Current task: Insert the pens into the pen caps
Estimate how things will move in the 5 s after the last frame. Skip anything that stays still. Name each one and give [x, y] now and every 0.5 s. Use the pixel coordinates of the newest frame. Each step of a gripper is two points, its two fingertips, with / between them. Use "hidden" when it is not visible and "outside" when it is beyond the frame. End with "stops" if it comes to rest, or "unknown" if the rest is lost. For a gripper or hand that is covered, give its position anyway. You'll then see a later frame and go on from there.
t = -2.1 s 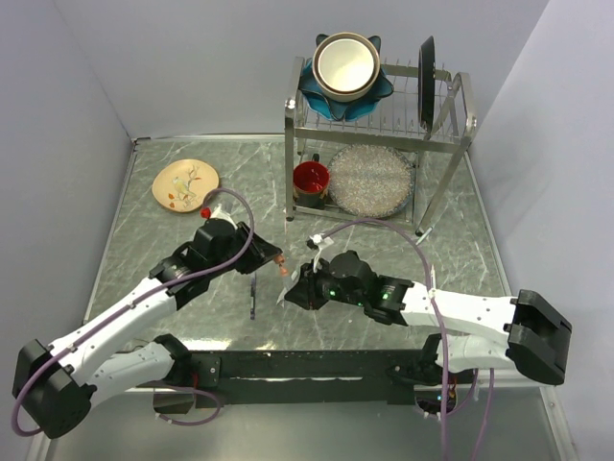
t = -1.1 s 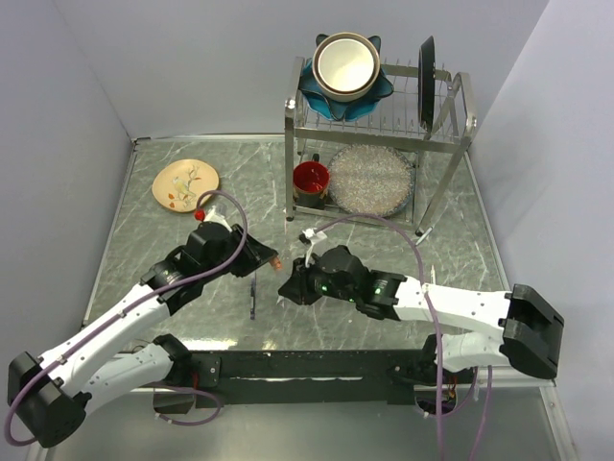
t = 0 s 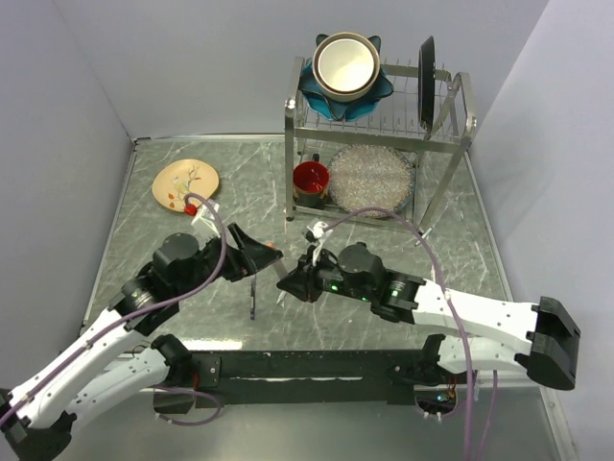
orange highlighter cap: [273, 252] [274, 272] [275, 279] [272, 273] [270, 266] [282, 253] [303, 255] [286, 260] hidden hidden [260, 283]
grey highlighter with orange tip: [281, 271] [285, 291] [284, 296] [281, 290] [281, 282] [292, 269] [309, 272] [289, 279] hidden hidden [262, 303]
robot's left gripper: [264, 258]/[280, 253] [264, 249]/[271, 257] [275, 258]/[279, 265] [277, 266]/[278, 269] [274, 250]/[274, 252] [278, 234]/[280, 235] [264, 209]/[291, 214] [215, 231]/[246, 228] [196, 236]/[228, 228] [196, 239]/[228, 229] [206, 242]/[235, 224]
robot's right gripper: [278, 283]/[281, 280] [280, 304]/[280, 300] [280, 308]/[280, 305] [277, 308]/[278, 304] [274, 290]/[275, 286] [281, 276]/[281, 273] [308, 289]/[310, 287] [283, 289]/[286, 289] [261, 297]/[266, 297] [261, 304]/[272, 305] [261, 293]/[273, 293]

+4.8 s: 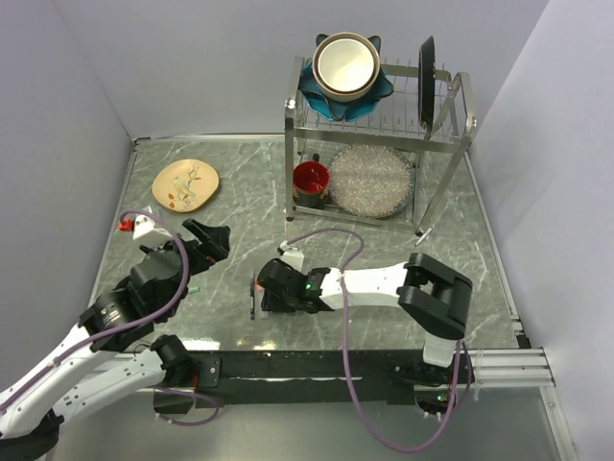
thin white pen: hidden [287, 287] [287, 287] [287, 287] [287, 287] [287, 287] [287, 287] hidden [313, 269] [313, 276] [312, 287]
robot's left gripper: [197, 240]/[227, 227] [197, 244]/[218, 219] [210, 252]/[230, 232] [269, 262]/[291, 262] [282, 281]/[295, 285] [277, 290]/[286, 292] [284, 294]/[284, 294] [311, 277]/[312, 277] [308, 281]/[308, 281] [308, 289]/[309, 289] [310, 295]/[310, 295]
robot's right gripper: [263, 304]/[274, 305] [279, 297]/[289, 297] [332, 274]/[342, 275] [337, 270]/[347, 269] [361, 259]/[369, 258] [365, 260]/[373, 259] [358, 266]/[368, 263] [341, 262]/[356, 249] [328, 274]/[340, 252] [315, 278]/[322, 261] [309, 282]/[312, 272]

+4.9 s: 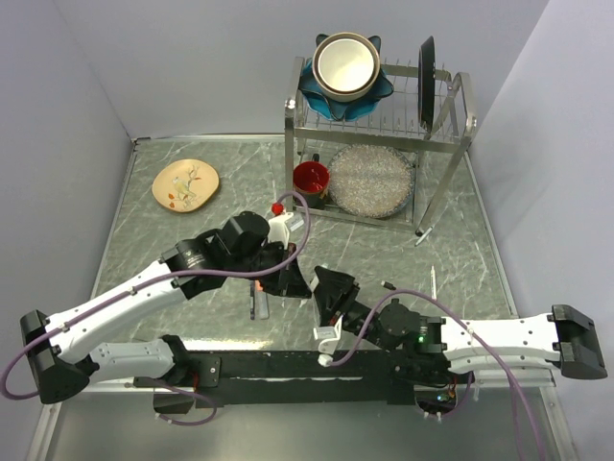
thin white pen: [313, 283] [310, 298] [313, 302] [317, 302] [321, 304] [321, 307] [319, 310] [315, 312] [316, 312] [322, 310] [328, 310]
robot's left gripper: [309, 294]/[310, 294] [304, 291]/[318, 295] [243, 219]/[266, 206] [189, 279]/[196, 259] [182, 292]/[185, 280] [180, 298]/[180, 298] [178, 298]/[178, 298] [196, 294]/[196, 294] [233, 257]/[233, 257] [212, 249]/[228, 256] [200, 260]/[207, 268]
robot's right gripper: [310, 281]/[314, 268] [309, 284]/[309, 283] [307, 307]/[308, 303] [305, 308]/[306, 305] [309, 311]/[310, 308] [309, 317]/[310, 314] [308, 319]/[309, 316] [303, 323]/[305, 319] [301, 325]/[302, 322] [310, 321]/[310, 318] [314, 321]/[315, 318]

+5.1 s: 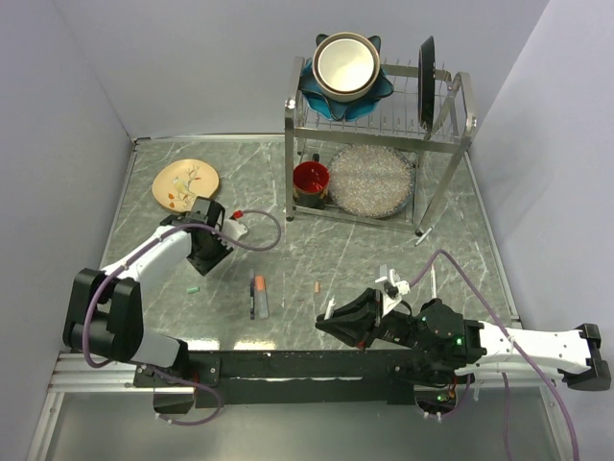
thin white pen: [329, 310] [330, 310] [332, 310] [330, 310] [324, 306] [300, 311] [282, 301] [278, 295] [278, 294] [275, 292] [272, 291]
small green pen cap: [193, 290] [193, 290] [193, 290] [208, 283] [239, 253] [270, 251] [274, 248] [274, 252] [273, 259] [271, 264] [268, 265]
robot's left gripper: [200, 264]/[207, 272] [191, 283]/[197, 291] [192, 288]/[195, 292] [208, 284]/[209, 285] [238, 249]/[240, 249] [275, 251]/[276, 251] [277, 246]/[278, 246] [275, 252]/[276, 253] [274, 259]/[275, 259] [272, 266]/[273, 267] [269, 268]/[273, 270]
robot's right gripper: [314, 321]/[315, 318] [315, 321]/[316, 318] [318, 320]/[319, 317] [316, 322]/[317, 318] [313, 315]/[314, 312] [292, 320]/[294, 318] [273, 308]/[275, 306] [271, 302]/[273, 300] [269, 298]/[271, 296] [269, 298]/[270, 296] [266, 291]/[268, 289]

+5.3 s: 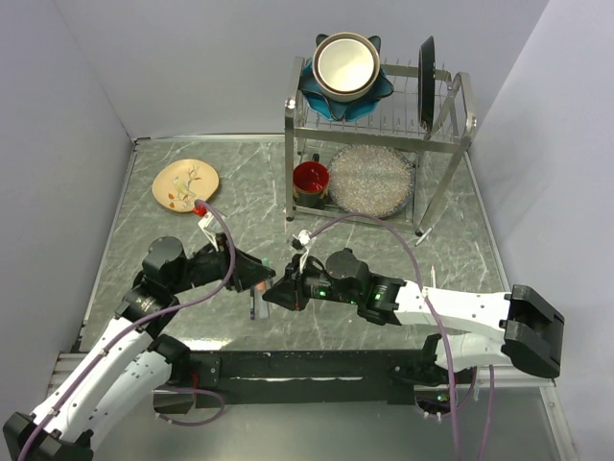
thin white pen: [270, 290] [272, 291] [272, 291] [277, 286] [282, 277] [291, 275] [298, 275] [308, 269] [315, 264] [319, 262] [319, 261]
small green pen cap: [266, 266] [270, 268] [269, 269] [270, 266] [276, 260] [285, 257] [292, 256] [301, 250] [308, 244] hidden hidden
robot's left gripper: [267, 265]/[274, 271] [268, 257]/[275, 265] [271, 264]/[271, 265] [272, 263]/[272, 263] [278, 258]/[279, 258] [288, 254]/[289, 254] [295, 253]/[296, 254] [302, 252]/[303, 252] [310, 246]/[311, 247] [319, 243]/[320, 243] [316, 240]/[316, 241]
robot's right gripper: [263, 295]/[265, 292] [266, 299]/[267, 297] [266, 299]/[268, 297] [271, 294]/[273, 292] [276, 286]/[278, 284] [285, 282]/[287, 279] [290, 280]/[292, 278] [299, 277]/[301, 274] [311, 267]/[313, 264] [310, 264]/[313, 261] [306, 262]/[308, 259]

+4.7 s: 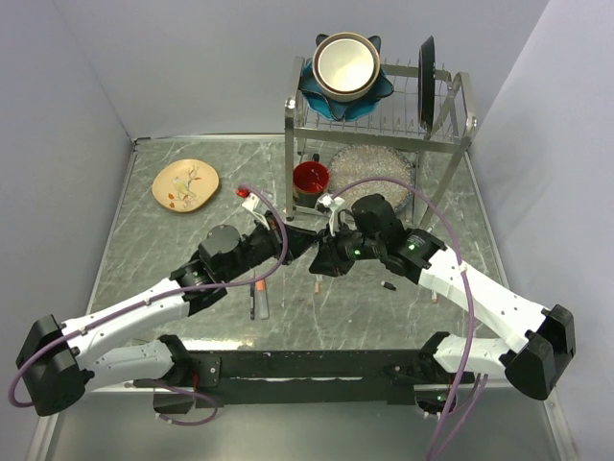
thin white pen: [319, 261] [319, 261] [323, 258] [324, 246] [320, 229] [323, 224] [323, 230] [317, 238] [316, 249] [316, 256] [316, 259]
small green pen cap: hidden hidden [318, 240] [322, 227] [323, 210] [333, 206] [334, 211] [328, 218] [327, 228] [326, 235] hidden
robot's left gripper: [318, 243]/[319, 243] [316, 241]/[317, 242] [318, 243]/[319, 243] [328, 234]/[329, 235] [312, 217]/[324, 224] [291, 238]/[301, 256] [310, 242]/[315, 261] [320, 251]/[321, 252] [318, 270]/[318, 271] [317, 275]/[317, 277] [317, 277]/[317, 279]
robot's right gripper: [310, 264]/[313, 262] [307, 262]/[309, 260] [313, 260]/[315, 257] [320, 251]/[322, 248] [311, 220]/[313, 216] [316, 220]/[318, 216] [314, 230]/[315, 226] [306, 236]/[307, 232] [310, 246]/[315, 227] [313, 245]/[318, 227] [316, 237]/[316, 237]

